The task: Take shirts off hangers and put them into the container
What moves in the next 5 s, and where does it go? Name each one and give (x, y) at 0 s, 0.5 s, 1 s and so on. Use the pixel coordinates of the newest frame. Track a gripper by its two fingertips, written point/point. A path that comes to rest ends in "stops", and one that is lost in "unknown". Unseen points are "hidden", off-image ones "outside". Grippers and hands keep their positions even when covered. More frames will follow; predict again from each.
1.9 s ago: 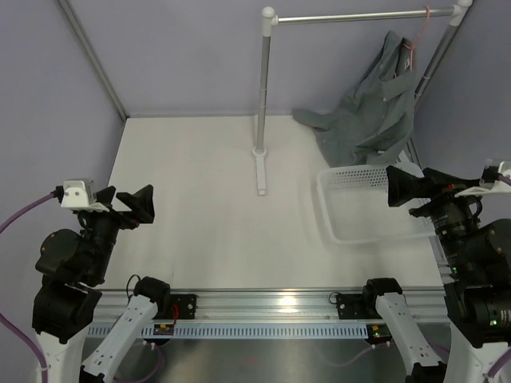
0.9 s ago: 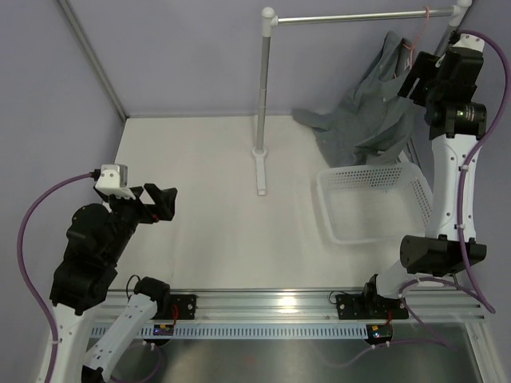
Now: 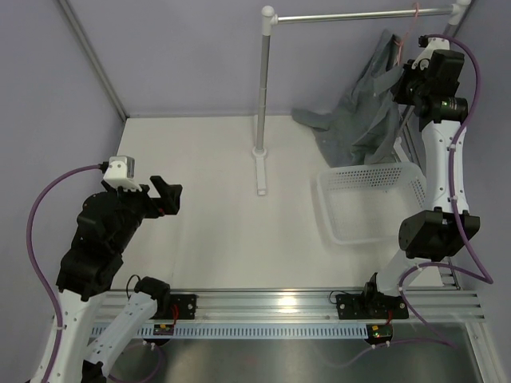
grey button-up shirt: (363, 114) (339, 115) (326, 110) (319, 112) (310, 124) (309, 130) (310, 134) (294, 128) (254, 152) (240, 195) (238, 198)
pink hanger: (395, 65) (337, 62) (329, 61) (323, 70) (307, 93) (307, 102) (312, 105) (287, 90) (235, 100) (214, 152) (212, 154)
white plastic basket: (376, 203) (376, 203) (376, 203) (376, 203) (376, 203) (378, 209) (382, 216) (386, 220) stops
robot's left gripper: (149, 186)/(180, 185) (148, 186)/(180, 185) (148, 185)/(179, 184) (149, 185)/(181, 184) (152, 180)/(184, 181) (152, 171)/(184, 172) (153, 158)/(186, 159) (155, 154)/(188, 155) (147, 147)/(182, 151) (159, 131)/(192, 136) (186, 119)/(212, 121)
robot's right gripper: (394, 89)/(394, 89) (343, 85)/(343, 85) (338, 92)/(338, 92) (341, 89)/(341, 89) (327, 117)/(327, 117) (340, 129)/(340, 129) (338, 134)/(338, 134) (331, 103)/(331, 103) (276, 111)/(276, 111) (247, 162)/(247, 162) (243, 161)/(243, 161)

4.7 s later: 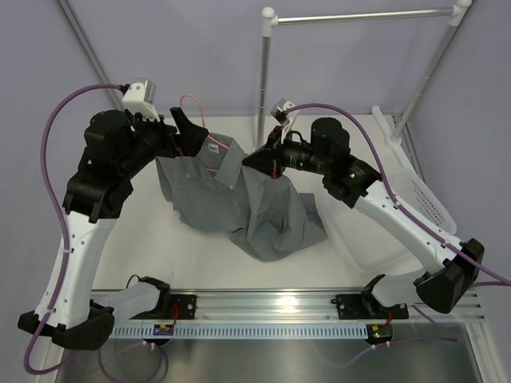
pink hanger: (212, 154) (212, 154) (211, 155) (211, 153) (210, 150) (209, 149) (206, 151) (201, 159) (200, 166) (204, 168) (218, 164)
robot's left gripper: (177, 128)/(206, 129) (194, 119)/(217, 121) (207, 120)/(215, 121) (207, 121)/(207, 121) (207, 117)/(207, 117) (202, 115)/(203, 115) (198, 118)/(198, 118) (186, 130)/(186, 130) (182, 138)/(183, 138) (197, 132)/(197, 132) (210, 135)/(211, 135)
robot's right gripper: (245, 160)/(245, 160) (243, 161)/(243, 161) (243, 161)/(243, 161) (245, 162)/(260, 148) (253, 159)/(271, 148) (232, 170)/(248, 166) (233, 166)/(233, 166) (271, 155)/(271, 155) (295, 153)/(295, 153) (275, 175)/(275, 175) (286, 172)/(303, 163)

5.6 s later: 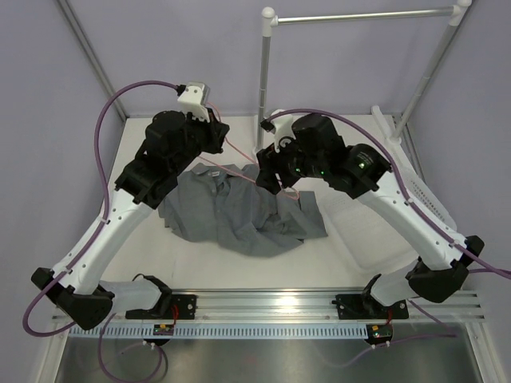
pink hanger: (236, 158) (264, 149) (292, 141) (318, 114) (329, 74) (317, 68) (310, 74) (317, 75) stops
robot's left gripper: (226, 126)/(227, 126) (223, 123)/(228, 124) (198, 120)/(230, 126) (183, 161)/(214, 163) (174, 182)/(205, 182) (174, 185)/(205, 186) (175, 185)/(206, 185) (142, 188)/(176, 182) (136, 194)/(169, 188) (136, 194)/(170, 188) (134, 188)/(168, 181)
robot's right gripper: (258, 182)/(272, 169) (261, 173)/(261, 173) (281, 181)/(281, 181) (345, 131)/(345, 131) (327, 98)/(327, 98) (317, 105)/(326, 104) (273, 147)/(302, 134) (214, 232)/(234, 213) (193, 223)/(211, 208) (204, 214)/(204, 214) (246, 176)/(246, 176)

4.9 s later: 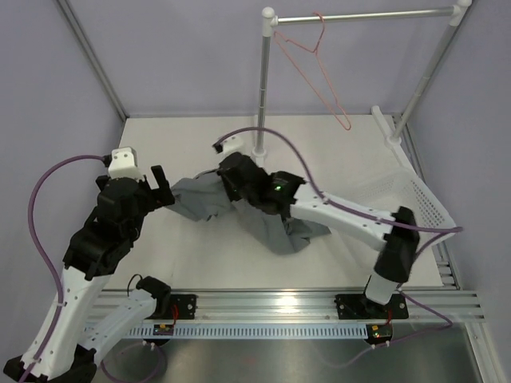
grey button-up shirt: (250, 210) (251, 211) (253, 211) (254, 212) (255, 203) (284, 162) (352, 161) (375, 202) (370, 227) (367, 226) (366, 220)
pink hanger: (315, 73) (314, 73) (314, 73) (314, 73) (305, 73) (317, 73) (359, 72) (367, 69) (359, 72) (363, 71) (369, 75)
white plastic basket: (386, 220) (386, 220) (386, 220) (386, 220) (386, 220) (386, 220) (386, 220) (386, 220) (386, 220) (384, 219) (378, 215)
robot's left gripper: (133, 188)/(167, 182) (143, 187)/(176, 182) (145, 187)/(178, 182) (145, 186)/(179, 182) (145, 186)/(178, 182) (142, 184)/(176, 180) (141, 180)/(175, 175) (148, 177)/(182, 174) (150, 178)/(183, 175) (150, 182)/(183, 179) (148, 182)/(181, 179)
robot's right gripper: (230, 183)/(230, 183) (290, 213)/(290, 213) (273, 219)/(299, 215) (263, 218)/(286, 213) (267, 217)/(267, 217) (288, 145)/(288, 145) (376, 145)/(376, 145) (391, 191)/(391, 191) (385, 220)/(385, 220) (374, 212)/(374, 212) (358, 208)/(360, 210)

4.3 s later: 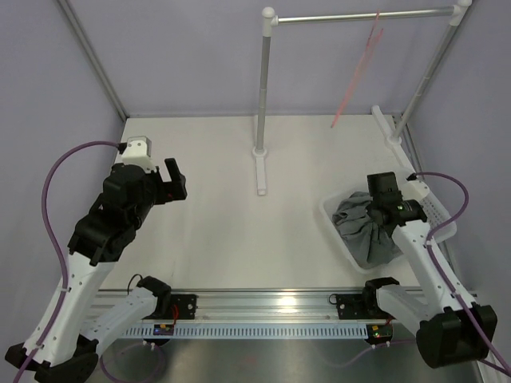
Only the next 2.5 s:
grey button-up shirt: (368, 227) (366, 222) (364, 214) (362, 207) stops
white plastic basket: (386, 220) (380, 216) (373, 209) (369, 204) stops
robot's left gripper: (150, 180)/(183, 177) (148, 183)/(181, 179) (150, 182)/(183, 179) (146, 176)/(180, 173) (123, 168)/(160, 165) (118, 178)/(155, 173)
robot's right gripper: (379, 213)/(379, 213) (362, 212)/(363, 213) (352, 189)/(360, 199) (380, 151)/(403, 171) (451, 164)/(494, 179) (442, 191)/(486, 204)

